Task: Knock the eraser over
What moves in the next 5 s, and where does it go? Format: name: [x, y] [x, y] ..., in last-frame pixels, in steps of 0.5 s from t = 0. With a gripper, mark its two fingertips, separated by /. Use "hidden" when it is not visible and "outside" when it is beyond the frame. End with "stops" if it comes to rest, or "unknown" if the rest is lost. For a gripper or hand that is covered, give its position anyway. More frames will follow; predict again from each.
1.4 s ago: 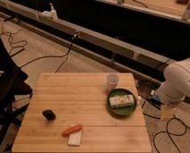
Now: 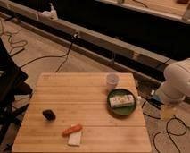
robot's right gripper: [164, 120]/[158, 96] [162, 115]/[159, 101] [157, 106]/[157, 104] [137, 105]/[137, 104] [117, 106]/[117, 105] [116, 107]/[115, 106] [105, 108]/[105, 107] [87, 113]/[87, 112] [75, 124]/[75, 123] [75, 124]/[75, 122] [60, 124]/[60, 122]

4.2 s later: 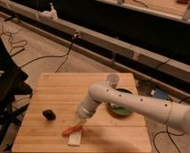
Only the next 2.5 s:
black eraser: [49, 115] [49, 115] [49, 114] [49, 113] [52, 109] [52, 108]
robot's right gripper: [76, 124]/[75, 123] [70, 122]/[70, 121] [56, 125]/[56, 123] [47, 122]/[47, 120] [42, 111]/[42, 109] [50, 100]/[50, 98]

